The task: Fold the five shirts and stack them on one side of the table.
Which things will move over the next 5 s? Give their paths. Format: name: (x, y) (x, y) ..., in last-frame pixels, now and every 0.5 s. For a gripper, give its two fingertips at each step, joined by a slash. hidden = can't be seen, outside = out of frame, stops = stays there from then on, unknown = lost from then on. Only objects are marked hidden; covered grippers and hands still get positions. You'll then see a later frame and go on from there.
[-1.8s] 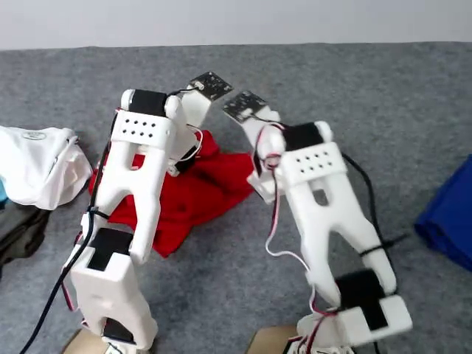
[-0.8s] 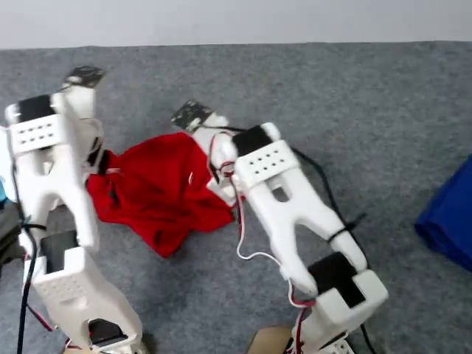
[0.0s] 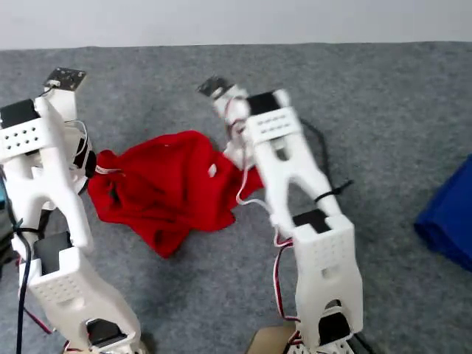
red t-shirt: (177, 187) (195, 184) (210, 182) (210, 186) (210, 187) (210, 187) (214, 186) (221, 184) (227, 182) (230, 182) (230, 184)
left gripper: (84, 183)/(74, 181) (84, 183)/(74, 181) (84, 183)/(74, 181) (84, 183)/(74, 181) (87, 184)/(76, 182) (89, 184)/(77, 182) (108, 179)/(96, 177) (140, 172)/(127, 169) (172, 165)/(159, 161) (205, 173)/(189, 165) (239, 192)/(220, 177)
right gripper: (243, 164)/(251, 159) (271, 138)/(278, 134) (292, 124)/(300, 119) (287, 154)/(296, 149) (281, 171)/(294, 163) (278, 175)/(288, 167) (286, 171)/(293, 165) (300, 162)/(307, 157) (314, 154)/(322, 149) (321, 153)/(328, 148) (322, 156)/(329, 152)

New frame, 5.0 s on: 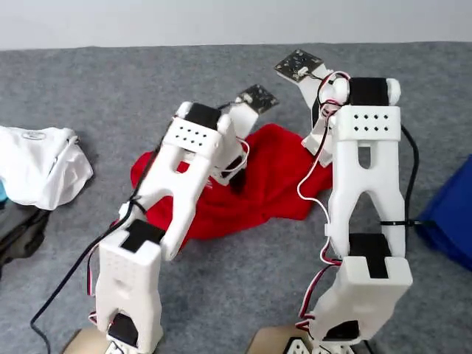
red t-shirt: (230, 184) (230, 183) (228, 175) (227, 155) (226, 132) (218, 133) (226, 146) (214, 58) (207, 121) (211, 166) (218, 196)
left gripper: (239, 192)/(220, 177) (226, 179)/(219, 173) (205, 132)/(198, 127) (149, 73)/(146, 72) (79, 45)/(96, 56) (32, 46)/(48, 65) (63, 30)/(77, 44) outside (93, 96)/(100, 102) outside outside
right gripper: (322, 156)/(329, 152) (322, 156)/(329, 152) (328, 153)/(335, 148) (350, 139)/(358, 134) (369, 110)/(379, 101) (394, 78)/(406, 63) (376, 72)/(387, 58) (389, 19)/(404, 12) (360, 113)/(369, 107) (377, 144)/(388, 134) (409, 148)/(424, 133)

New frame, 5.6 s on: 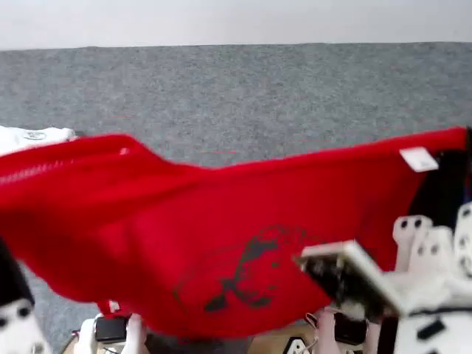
red t-shirt: (225, 232) (225, 254) (225, 214) (234, 199) (238, 170) (242, 144) (244, 147) (246, 165) (247, 181) (247, 194) (247, 197)
left gripper: outside outside (19, 134)/(34, 148) (68, 105)/(80, 116) (94, 63)/(105, 71) (109, 29)/(119, 38) (127, 53)/(134, 55) (143, 100)/(145, 94) (155, 141)/(149, 136) (163, 197)/(155, 191) (165, 222)/(157, 216)
right gripper: (447, 153)/(468, 133) (437, 195)/(456, 176) (401, 137)/(416, 122) (366, 110)/(379, 98) (351, 76)/(363, 66) (349, 50)/(360, 40) (346, 64)/(355, 56) (347, 100)/(355, 94) (356, 136)/(363, 130) (365, 163)/(372, 157) (368, 175)/(376, 169)

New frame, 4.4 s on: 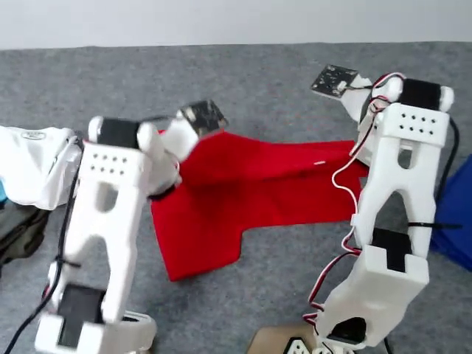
red t-shirt: (247, 193) (247, 197) (247, 200) stops
left gripper: (162, 192)/(155, 186) (165, 217)/(157, 211) (168, 243)/(159, 235) (169, 239)/(158, 232) (173, 234)/(160, 226) (181, 236)/(169, 228) (189, 239)/(179, 230) (196, 239)/(188, 230) (205, 235)/(197, 227) (217, 245)/(209, 236) (235, 276)/(227, 263)
right gripper: (364, 161)/(372, 155) (367, 173)/(375, 167) (370, 185)/(378, 179) (376, 183)/(388, 176) (381, 184)/(395, 175) (383, 194)/(396, 185) (384, 204)/(396, 195) (385, 210)/(397, 201) stops

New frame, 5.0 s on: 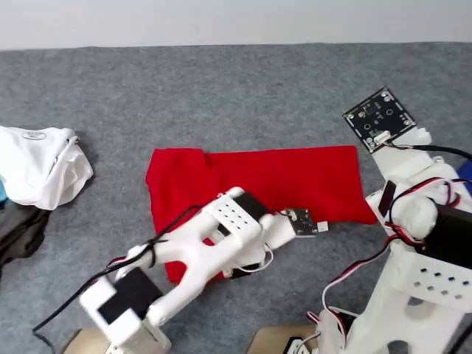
red t-shirt: (247, 203) (247, 204) (247, 204) (245, 203) (242, 202) (240, 200) (243, 197) (247, 193) stops
left gripper: (235, 276)/(227, 263) (187, 214)/(177, 205) (169, 186)/(160, 181) (158, 171)/(150, 167) (152, 164)/(145, 159) (149, 155)/(142, 151) (151, 149)/(144, 146) (157, 149)/(150, 146) (163, 149)/(156, 146) (163, 149)/(156, 146) (167, 167)/(159, 163)
right gripper: (385, 211)/(397, 202) (385, 211)/(397, 202) (385, 211)/(397, 202) (375, 205)/(386, 197) (358, 195)/(369, 188) (347, 182)/(357, 176) (346, 165)/(355, 160) (344, 154)/(353, 149) (337, 151)/(346, 147) (335, 150)/(344, 146) (342, 155)/(351, 150)

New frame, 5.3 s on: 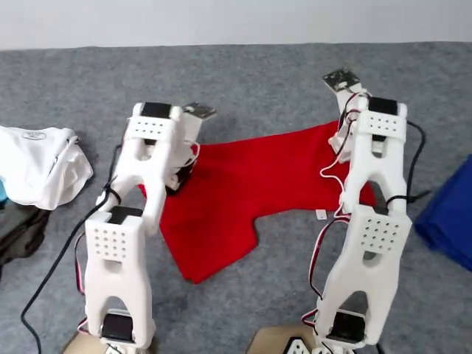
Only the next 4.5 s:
left gripper: (174, 193)/(165, 187) (167, 180)/(159, 176) (171, 185)/(163, 180) (175, 189)/(167, 184) stops
right gripper: (344, 161)/(353, 156) (344, 156)/(353, 152) (345, 162)/(354, 158) (346, 166)/(354, 161) (340, 160)/(349, 155) (335, 154)/(344, 149) (333, 149)/(342, 145) (335, 146)/(344, 142) (367, 173)/(375, 170) (357, 187)/(366, 184)

